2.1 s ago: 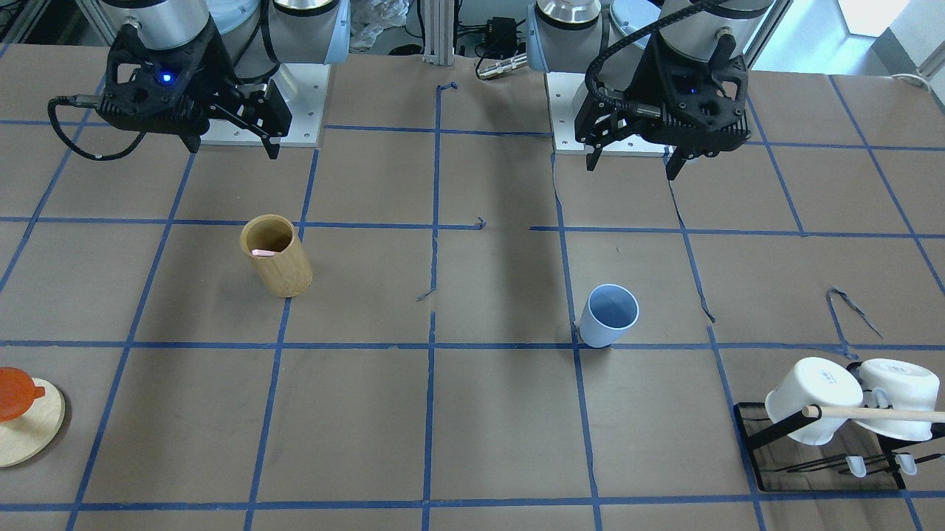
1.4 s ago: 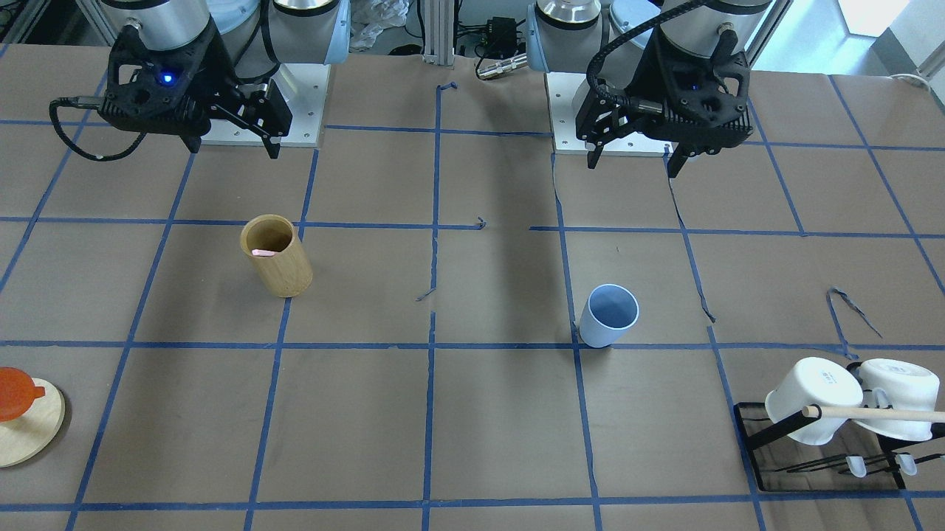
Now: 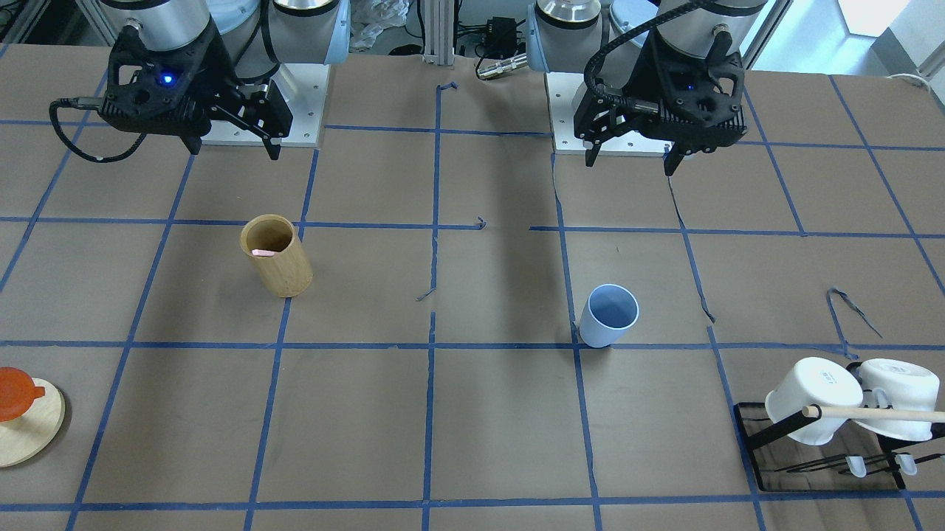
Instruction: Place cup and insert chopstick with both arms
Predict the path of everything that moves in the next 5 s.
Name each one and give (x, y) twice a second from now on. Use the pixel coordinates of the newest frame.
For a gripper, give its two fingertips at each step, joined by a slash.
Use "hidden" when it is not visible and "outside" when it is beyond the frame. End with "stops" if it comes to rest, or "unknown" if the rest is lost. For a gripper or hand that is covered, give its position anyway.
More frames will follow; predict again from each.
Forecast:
light blue cup: (608, 316) (608, 316) (608, 316) (608, 316) (608, 316) (608, 316) (608, 316) (605, 315) (583, 312) (517, 281) (451, 250)
robot's left gripper: (664, 170)/(592, 162) (664, 170)/(592, 162) (664, 176)/(593, 168) (637, 241)/(575, 235) (616, 284)/(561, 279) (613, 300)/(560, 295) (603, 307)/(569, 305) (589, 310)/(586, 309) (566, 310)/(564, 311) (466, 280)/(463, 282) (425, 250)/(423, 251)
robot's right gripper: (273, 154)/(201, 149) (272, 155)/(199, 150) (272, 155)/(199, 150) (272, 155)/(199, 149) (275, 155)/(202, 149) (277, 163)/(205, 158) (277, 215)/(205, 211) (261, 266)/(189, 259) (269, 265)/(209, 260) (268, 263)/(232, 261) (274, 261)/(242, 260)

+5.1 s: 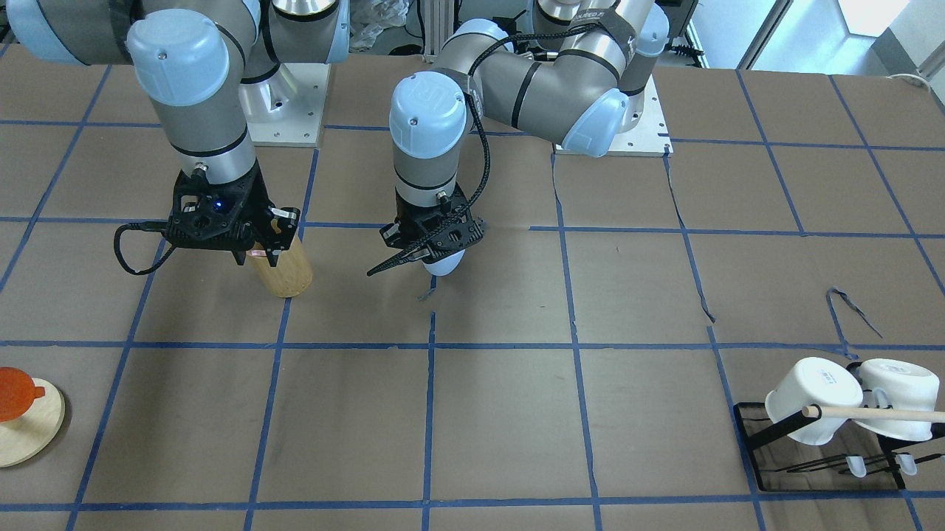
pink chopstick: (270, 254) (270, 254) (270, 254) (267, 249) (255, 230) (243, 212) (305, 210) (385, 214) (404, 214) (416, 215) (418, 222)
robot's left gripper: (424, 248)/(422, 249) (418, 242)/(414, 244) (435, 235)/(398, 249) (493, 239)/(431, 246) (588, 198)/(519, 190) (640, 189)/(569, 182) (656, 185)/(584, 179) stops
robot's right gripper: (274, 261)/(243, 260) (268, 258)/(251, 257) (262, 258)/(255, 258) (262, 256)/(254, 256) (248, 248)/(241, 248) (227, 211)/(218, 210) (265, 164)/(256, 164) (383, 198)/(375, 198) (416, 211)/(408, 211) (418, 208)/(411, 208) (418, 203)/(408, 203)

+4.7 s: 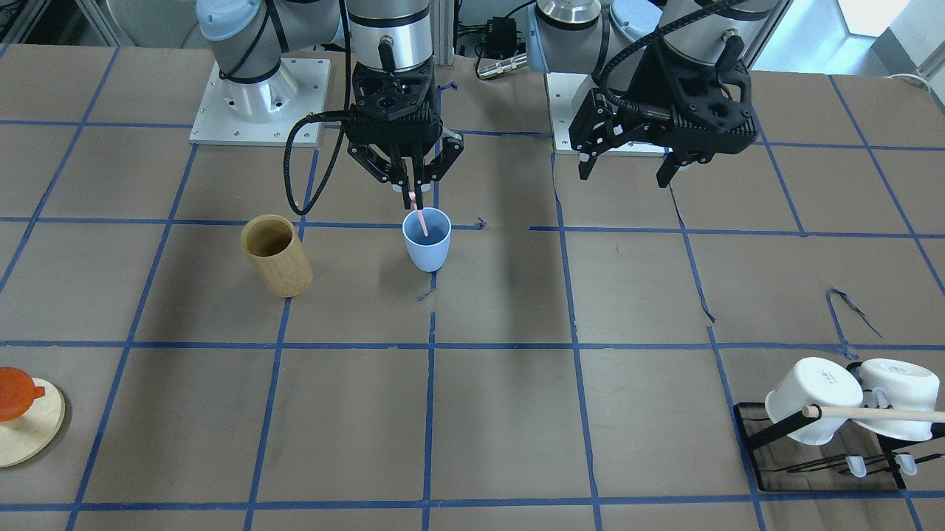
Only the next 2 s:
pink chopstick: (419, 215) (417, 226) (415, 236) stops
robot's right gripper: (418, 205)/(411, 206) (425, 202)/(400, 203) (410, 198)/(342, 195) (309, 190)/(236, 179) (284, 171)/(212, 160)

